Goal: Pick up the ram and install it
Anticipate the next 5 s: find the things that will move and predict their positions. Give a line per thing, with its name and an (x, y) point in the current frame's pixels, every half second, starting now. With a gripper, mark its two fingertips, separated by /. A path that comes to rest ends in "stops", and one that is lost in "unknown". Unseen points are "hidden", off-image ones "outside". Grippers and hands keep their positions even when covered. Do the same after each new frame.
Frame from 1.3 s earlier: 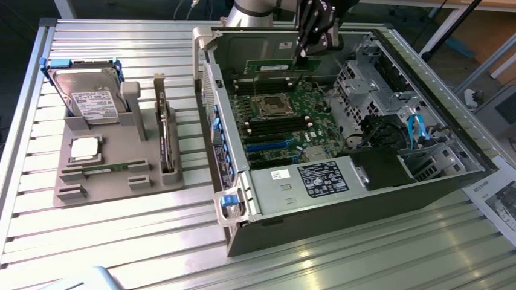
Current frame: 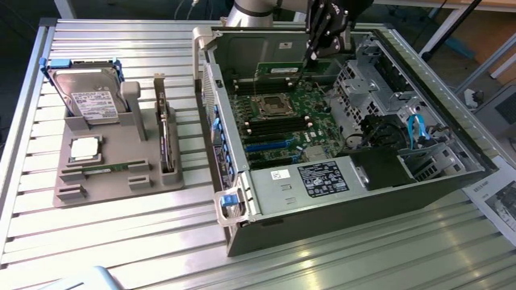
green RAM stick: (293, 68) (293, 69) (293, 70) (293, 71) (296, 72) (301, 72) (301, 74) (300, 76) (299, 80) (297, 84) (296, 87)
gripper: (290, 94)/(290, 95) (290, 99)/(290, 100) (290, 99)/(290, 100) (290, 99)/(290, 100) (290, 99)/(290, 100) (297, 100)/(297, 100) (299, 100)/(299, 101) (298, 104)/(298, 105) (297, 110)/(297, 110) (296, 113)/(297, 114) (296, 118)/(296, 118)

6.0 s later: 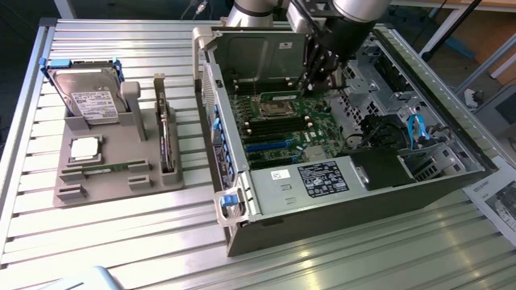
green RAM stick: (293, 95) (292, 98) (291, 100) (290, 103) (290, 104) (290, 105) (290, 105) (289, 105) (288, 107) stops
gripper: (294, 127)/(294, 128) (293, 130)/(293, 131) (293, 133)/(293, 134) (292, 136)/(292, 137) (292, 138)/(292, 139) (292, 138)/(292, 139) (292, 140)/(292, 141) (291, 140)/(291, 140) (290, 141)/(291, 142) stops

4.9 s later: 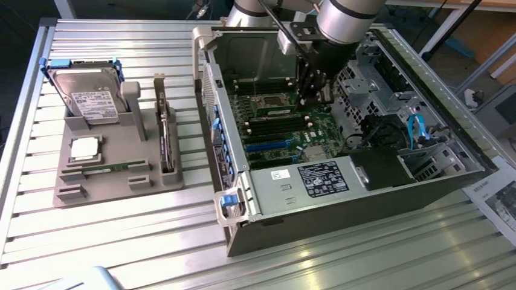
green RAM stick: (287, 110) (286, 112) (285, 114) (285, 116) (285, 117) stops
gripper: (290, 144)/(290, 144) (289, 147)/(290, 147) (289, 149)/(289, 150) (288, 151)/(288, 152) (288, 152)/(288, 153) (289, 152)/(289, 153) (289, 153)/(289, 153) stops

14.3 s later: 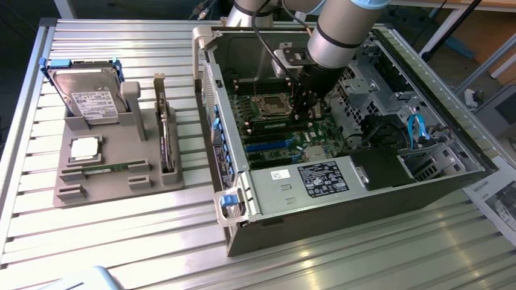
gripper: (288, 160)/(288, 160) (288, 160)/(288, 161) (287, 160)/(288, 161) (287, 161)/(287, 162) (287, 162)/(287, 162) (287, 160)/(287, 164) (287, 159)/(287, 165) (287, 159)/(287, 165) (287, 157)/(288, 163) (288, 154)/(288, 160) (289, 149)/(290, 155)

